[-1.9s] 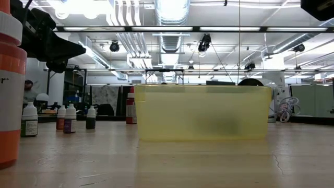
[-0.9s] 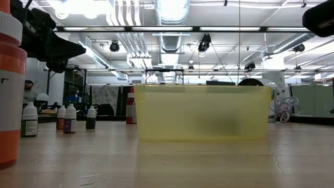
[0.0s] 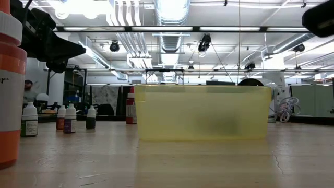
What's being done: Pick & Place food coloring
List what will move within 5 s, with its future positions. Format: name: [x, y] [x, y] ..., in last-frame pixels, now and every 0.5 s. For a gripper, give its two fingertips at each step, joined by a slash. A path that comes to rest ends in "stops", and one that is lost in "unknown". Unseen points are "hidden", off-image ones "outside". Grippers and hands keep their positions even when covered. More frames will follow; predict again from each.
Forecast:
yellow food coloring bottle: hidden hidden [224, 30] [216, 42] [204, 56] [197, 62] [191, 66] [189, 71] [193, 72] [196, 73] [199, 75]
robot's right gripper: outside outside [242, 9]/[235, 13] [223, 30]/[219, 33] [211, 46]/[209, 47] [202, 52]/[201, 53] [197, 60]/[196, 61] [192, 61]/[191, 63] [195, 62]/[194, 63] [197, 63]/[196, 65] [201, 64]/[199, 66]

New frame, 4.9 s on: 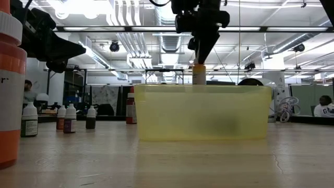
yellow food coloring bottle: [199, 74] [202, 79] [201, 81] [200, 81] [200, 80] [200, 84] [199, 89] [200, 91] [200, 94] [201, 98] [202, 100]
robot's right gripper: [201, 63]/[199, 66] [203, 68]/[201, 70] [202, 70]/[200, 72] [202, 70]/[200, 72] [201, 70]/[199, 72] [203, 73]/[200, 74] [201, 79]/[199, 80] [200, 79]/[198, 80] [201, 84]/[199, 85] [203, 87]/[201, 88] [204, 90]/[202, 91]

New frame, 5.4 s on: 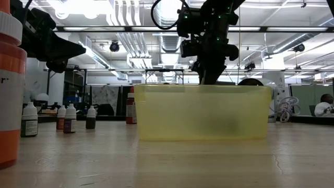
robot's right gripper: [204, 93]/[202, 94] [205, 94]/[202, 95] [206, 87]/[202, 89] [201, 64]/[198, 67] [185, 58]/[185, 61] [178, 65]/[178, 68] [175, 78]/[175, 80] [173, 87]/[174, 88] [174, 87]/[175, 88] [171, 85]/[172, 86] [170, 88]/[171, 90]

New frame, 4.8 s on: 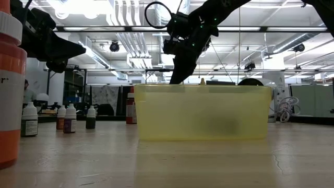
robot's right gripper: [170, 85]/[171, 87] [170, 89]/[171, 90] [168, 94]/[168, 95] [172, 100]/[173, 101] [169, 97]/[174, 100] [168, 106]/[173, 108] [171, 113]/[177, 114] [170, 116]/[175, 117] [171, 116]/[174, 117] [172, 113]/[173, 114] [170, 86]/[171, 87]

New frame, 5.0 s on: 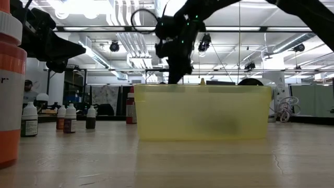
small dark food coloring bottle: hidden [168, 63] [169, 63] [181, 63] [200, 76] [213, 98] [207, 101] [213, 116] [214, 119] [217, 123] [217, 123]
robot's right gripper: [170, 86]/[171, 87] [169, 67]/[170, 68] [170, 60]/[170, 62] [184, 65]/[183, 67] [201, 73]/[198, 75] [219, 95]/[214, 96] [208, 99]/[204, 100] [213, 113]/[209, 114] [215, 115]/[210, 115] [218, 118]/[213, 118] [216, 117]/[212, 117]

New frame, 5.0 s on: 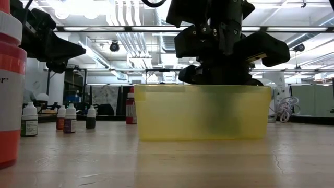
robot's right gripper: [216, 117]/[212, 117] [219, 117]/[209, 117] [215, 100]/[205, 102] [194, 52]/[187, 57] [187, 46]/[186, 50] [186, 55]/[188, 59] [190, 65]/[195, 67] [195, 74]/[200, 75] [189, 69]/[193, 73] [191, 77]/[197, 81] [186, 81]/[191, 84]

